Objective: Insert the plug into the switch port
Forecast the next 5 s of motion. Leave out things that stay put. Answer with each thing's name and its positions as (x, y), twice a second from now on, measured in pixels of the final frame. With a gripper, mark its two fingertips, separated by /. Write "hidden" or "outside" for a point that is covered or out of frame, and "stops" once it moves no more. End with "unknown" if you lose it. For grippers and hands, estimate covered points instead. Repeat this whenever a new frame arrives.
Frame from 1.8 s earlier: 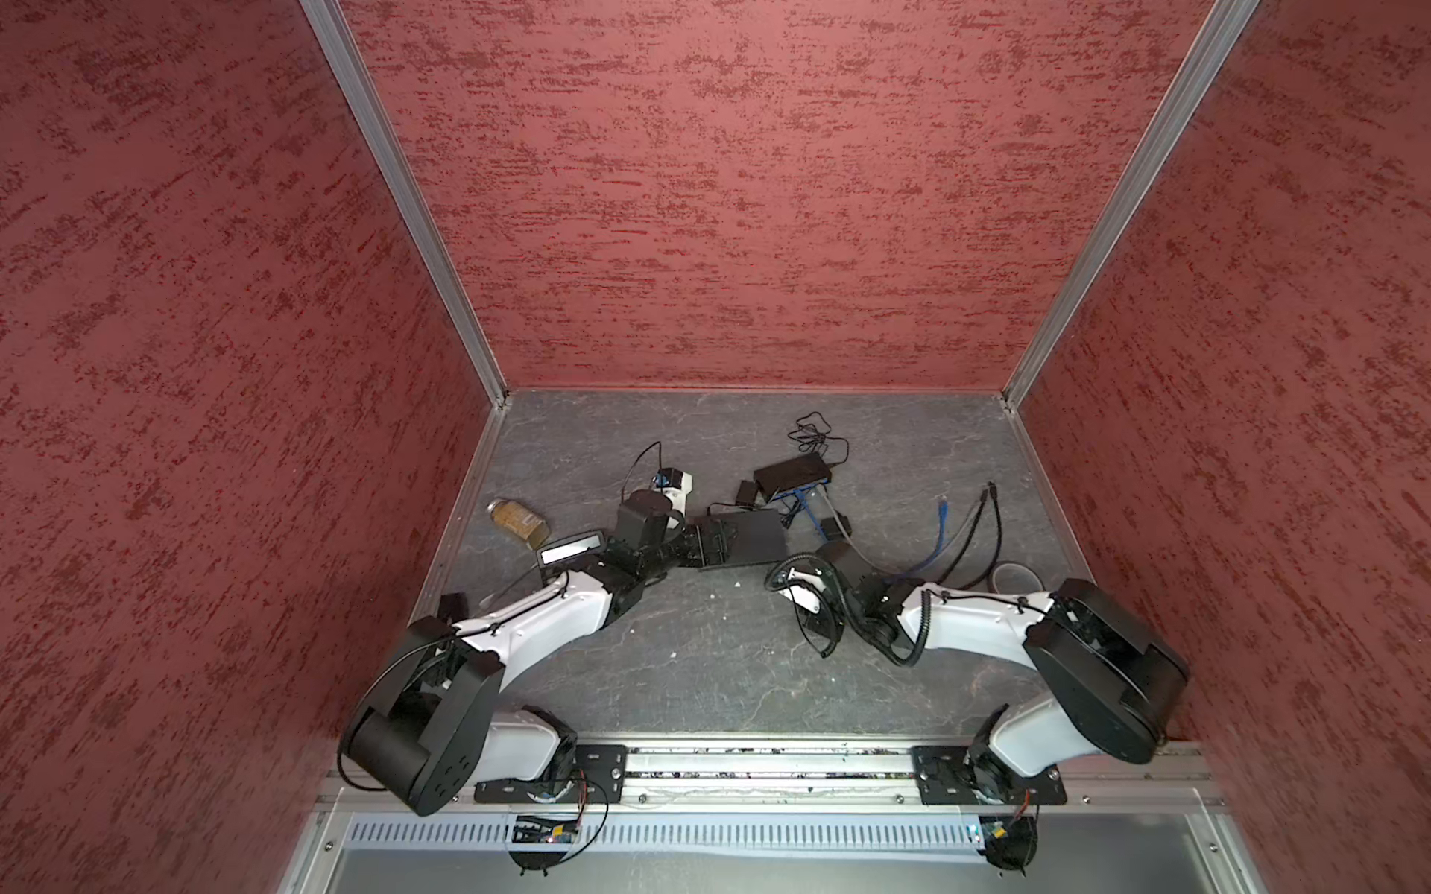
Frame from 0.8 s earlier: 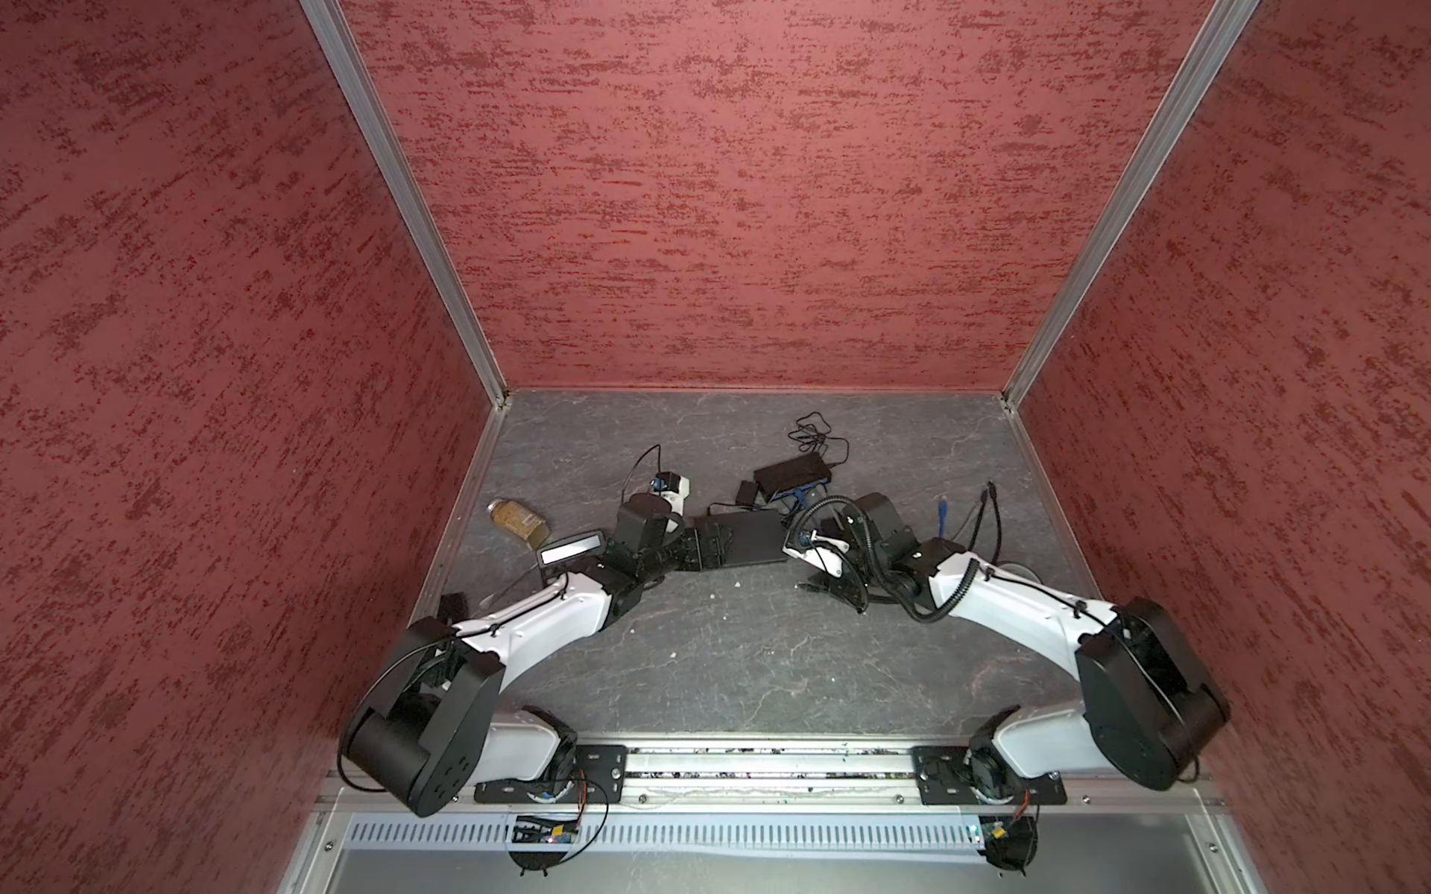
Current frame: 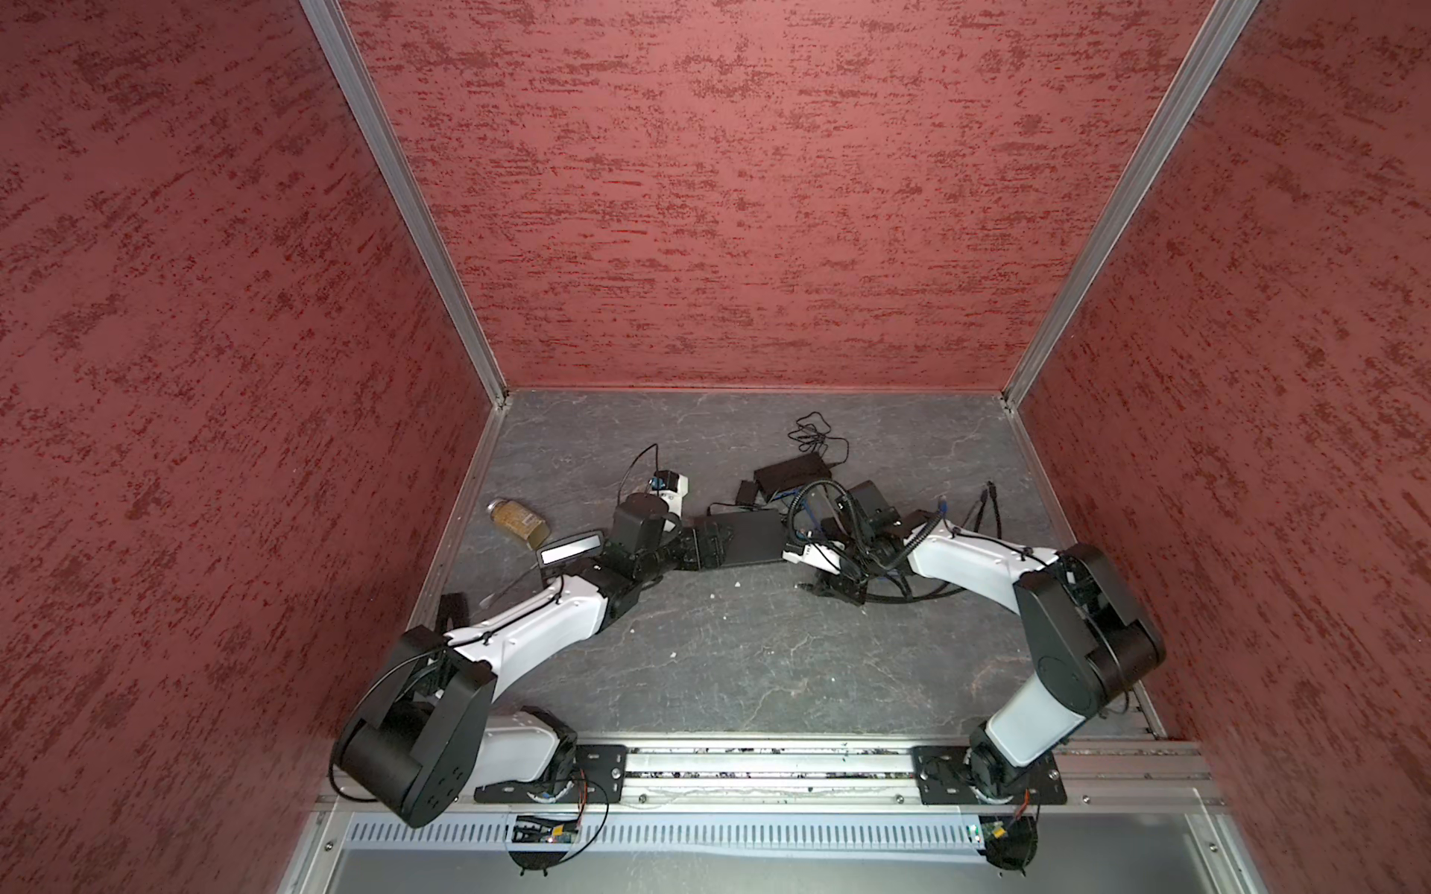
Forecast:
robot's left gripper: (687, 530)/(731, 531) (687, 531)/(731, 531) (686, 531)/(731, 532) (685, 535)/(730, 536) (685, 535)/(730, 536) (685, 539)/(729, 539) (705, 547)/(748, 542) (737, 541)/(770, 533) (758, 540)/(778, 534) (770, 536)/(780, 533) (777, 531)/(782, 529)
robot's right gripper: (816, 593)/(819, 578) (816, 596)/(818, 584) (815, 592)/(817, 575) (810, 589)/(812, 574) (811, 586)/(813, 576) (815, 578)/(817, 570) (795, 557)/(797, 548) (784, 546)/(786, 537) stops

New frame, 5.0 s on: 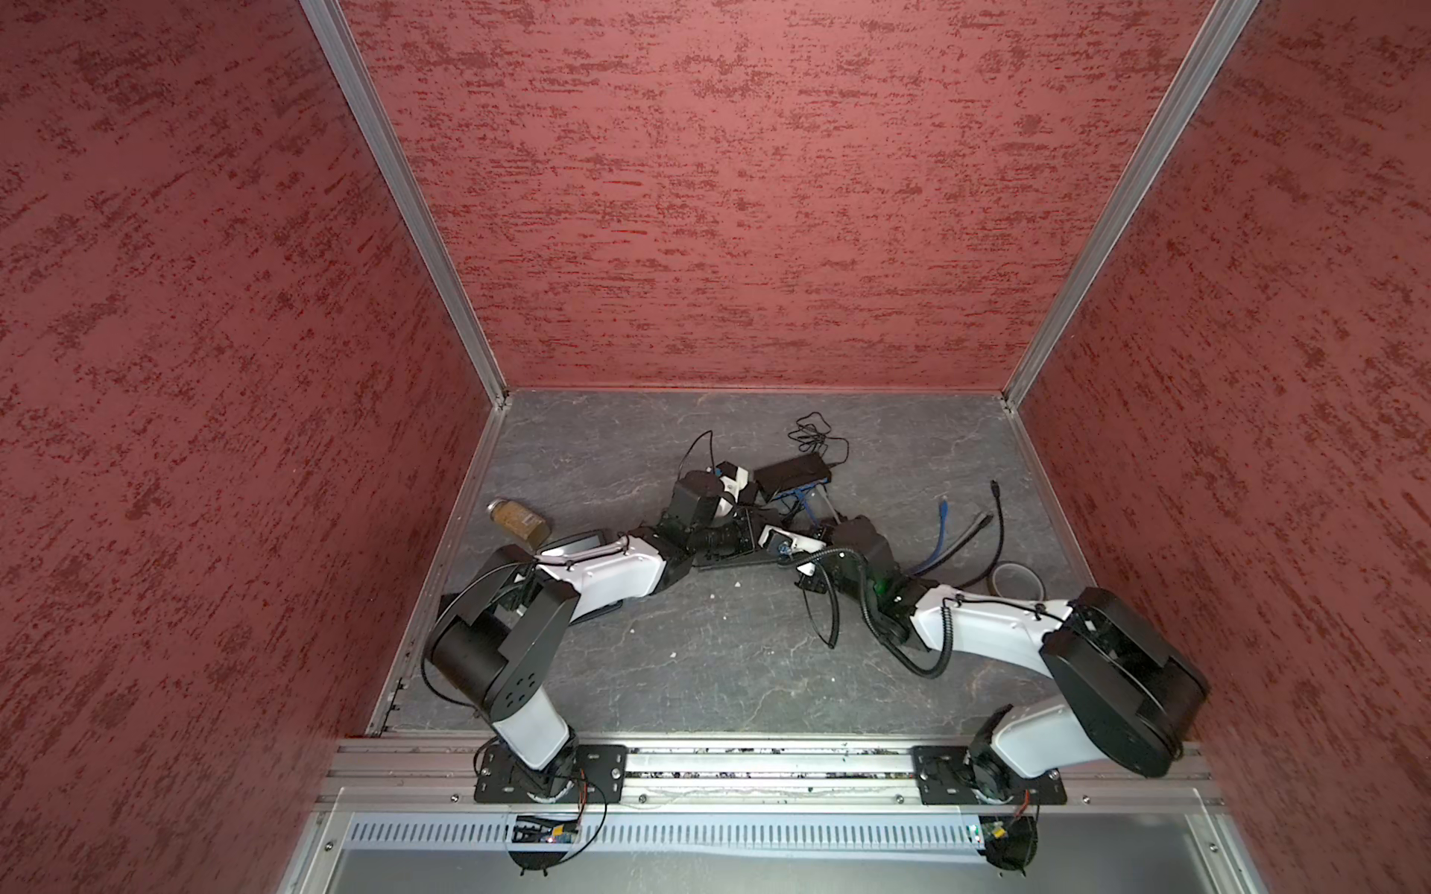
robot's left gripper: (777, 531)/(782, 529) (779, 532)/(783, 531) (780, 536)/(785, 536) (777, 538)/(783, 538) (777, 540)/(782, 541) (777, 541)/(783, 542) (779, 542)/(785, 544) (778, 544)/(784, 545) (757, 534)/(791, 542) (710, 504)/(754, 505) (694, 519)/(740, 523)
robot's right gripper: (780, 542)/(783, 533) (778, 546)/(785, 531) (787, 555)/(800, 533) (791, 564)/(803, 547) (783, 562)/(794, 547) (780, 555)/(788, 542) (781, 552)/(788, 542) (781, 551)/(786, 545) (783, 548)/(788, 542) (786, 565)/(791, 561) (776, 596)/(781, 592)

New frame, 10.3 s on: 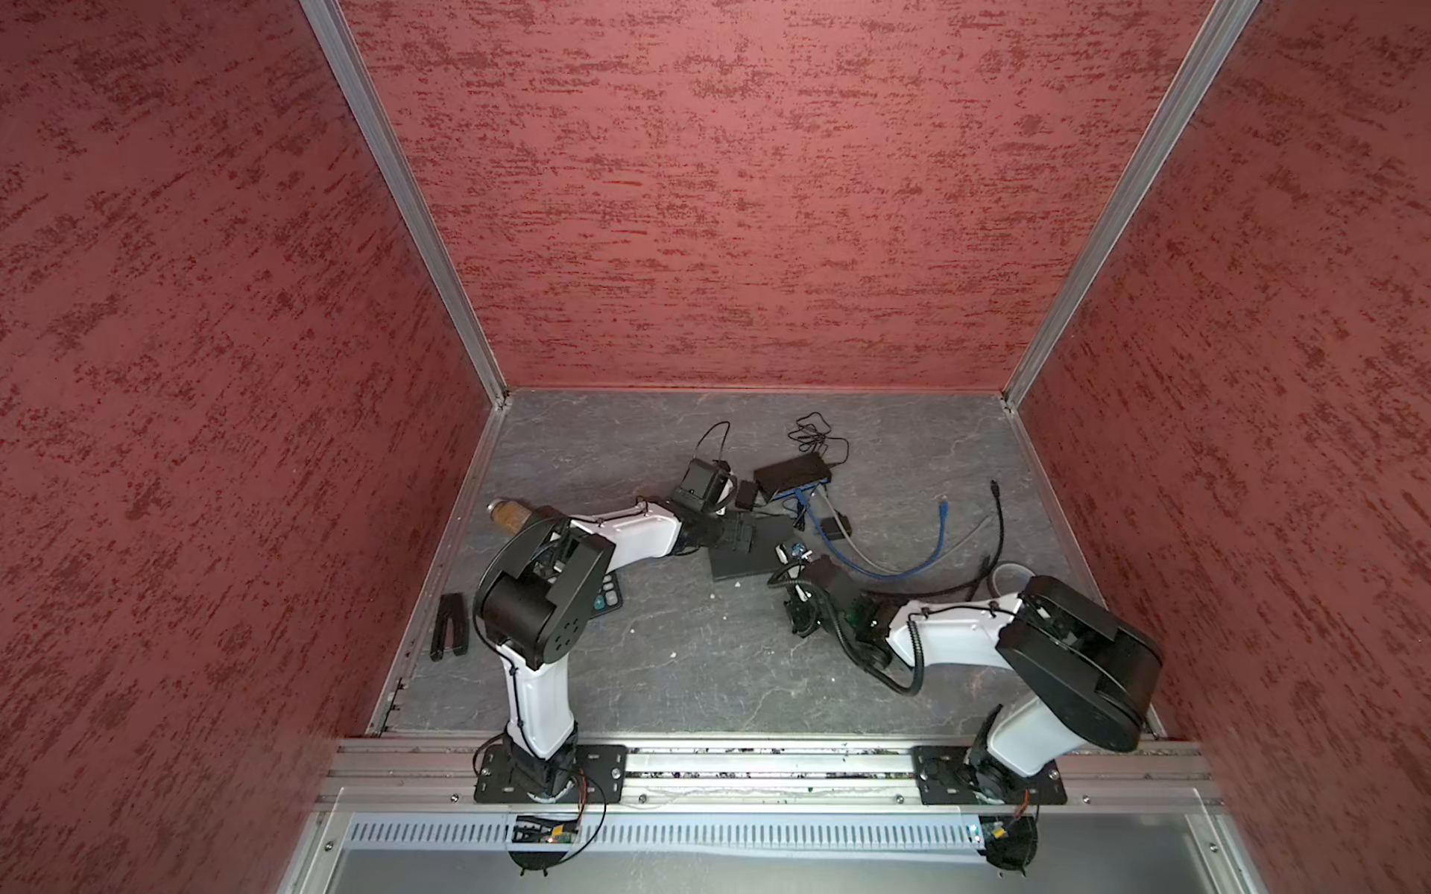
robot's left gripper: (708, 528)/(753, 534) (718, 524)/(762, 535) (724, 511)/(768, 526) (748, 508)/(789, 528) stops

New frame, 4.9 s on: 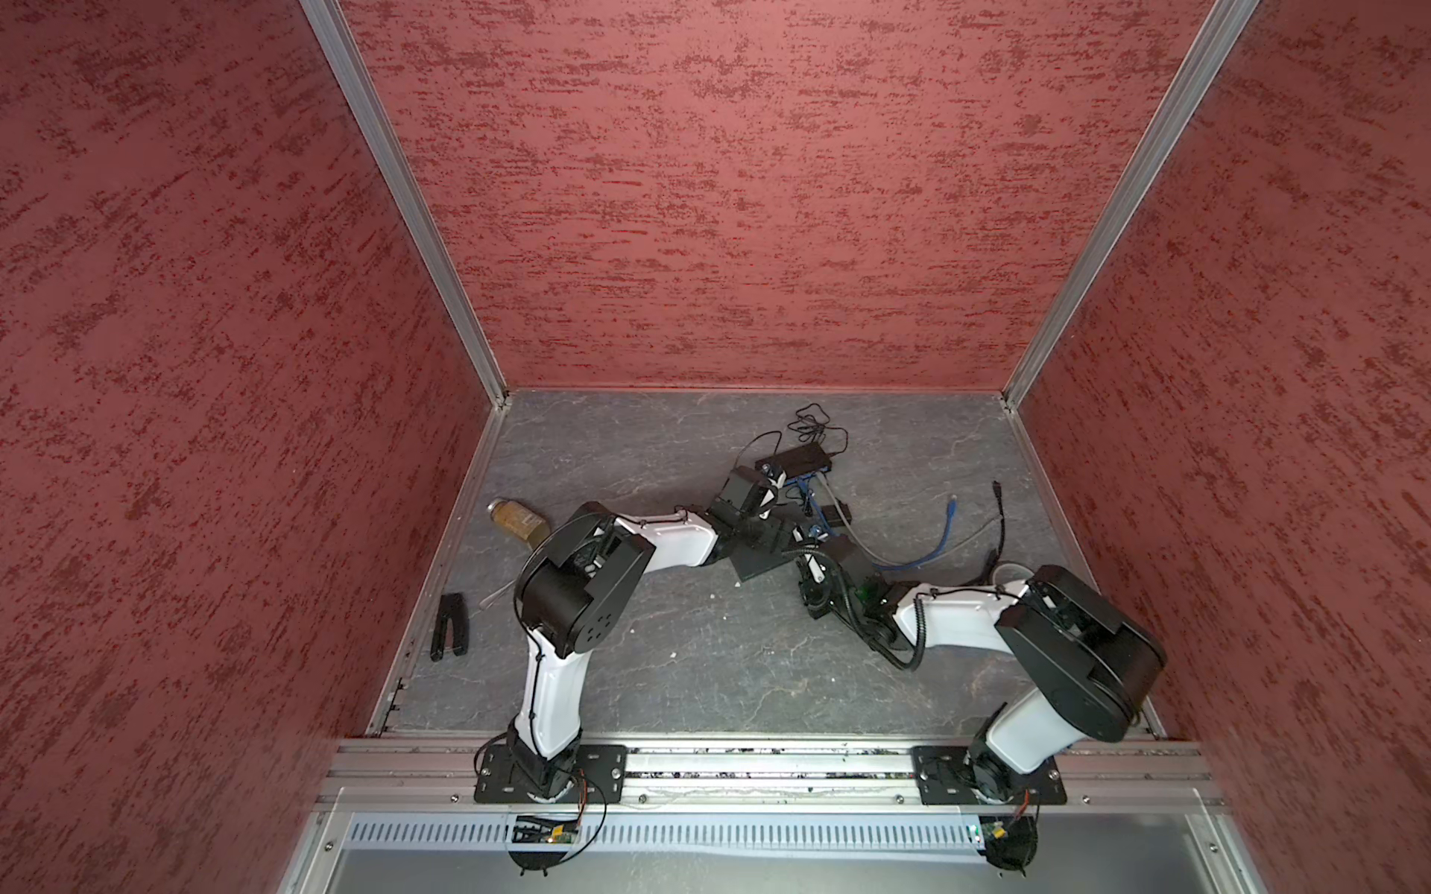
robot's right gripper: (805, 573)/(810, 571) (806, 574)/(811, 572) (802, 576)/(807, 573) (802, 573)/(807, 570) (802, 571)/(807, 568) (801, 565)/(806, 563) (797, 563)/(802, 560) (793, 559)/(798, 556) (791, 555)/(796, 552) (787, 548)/(801, 540) (807, 531)/(826, 520)

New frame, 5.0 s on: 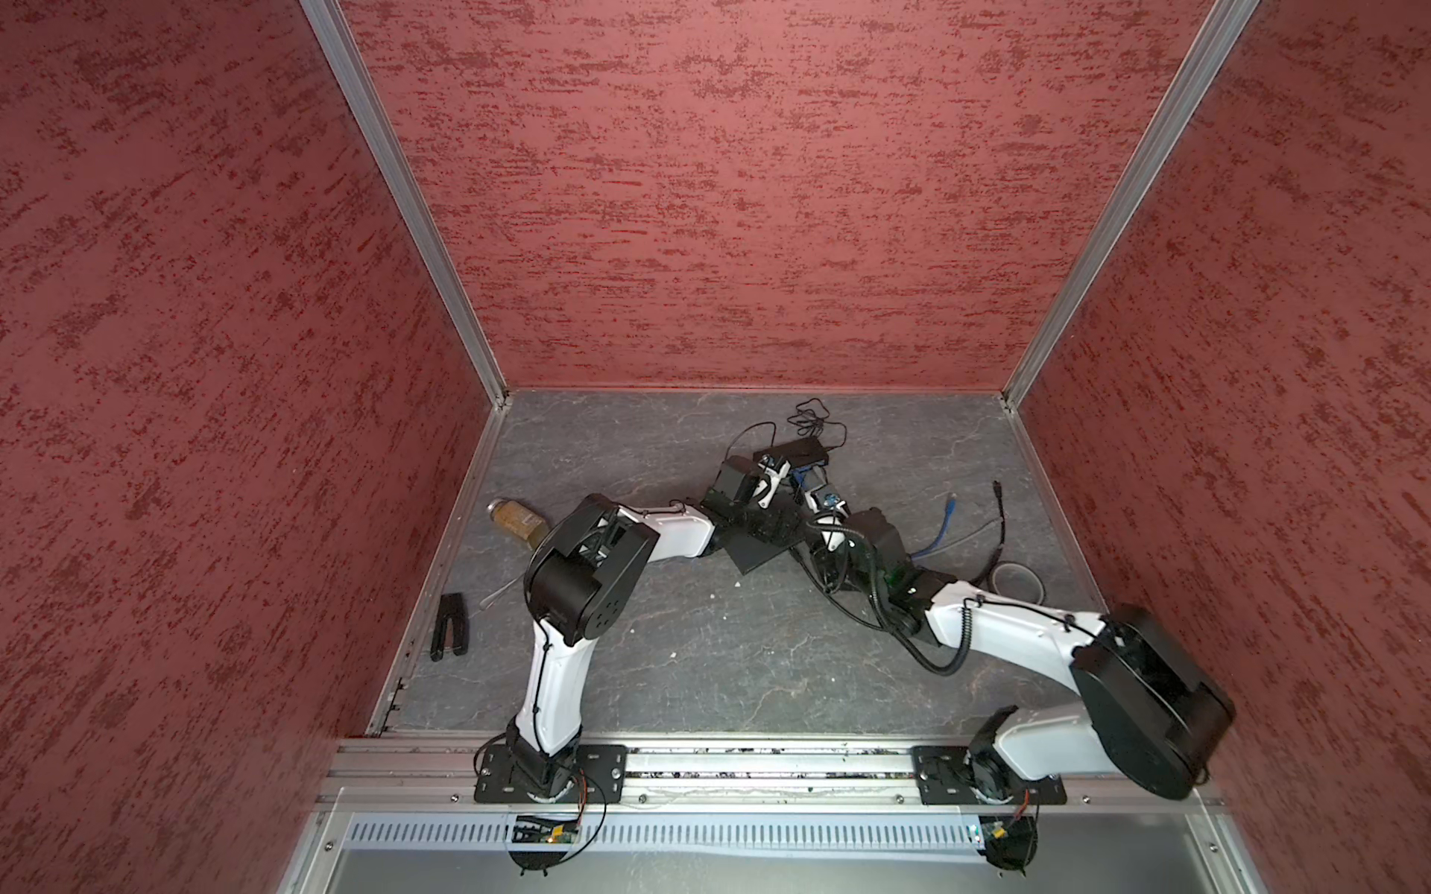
black cable with plug: (926, 592) (926, 603) (926, 603) (926, 603) (926, 603) (926, 603) (925, 610) (924, 618) stops
robot's left gripper: (763, 502)/(800, 522) (771, 514)/(810, 534) (755, 527)/(795, 546) (745, 525)/(785, 542) (742, 519)/(782, 537) (741, 515)/(780, 540) (754, 522)/(784, 570) (782, 541)/(793, 587) (793, 549)/(796, 582) (797, 560)/(798, 580) (797, 568)/(797, 578)
robot's right gripper: (804, 532)/(823, 522) (829, 537)/(843, 521) (846, 595)/(852, 576) (854, 599)/(856, 583) (851, 589)/(853, 582) (848, 589)/(849, 586) (825, 577)/(826, 574) (816, 583)/(816, 579) stops

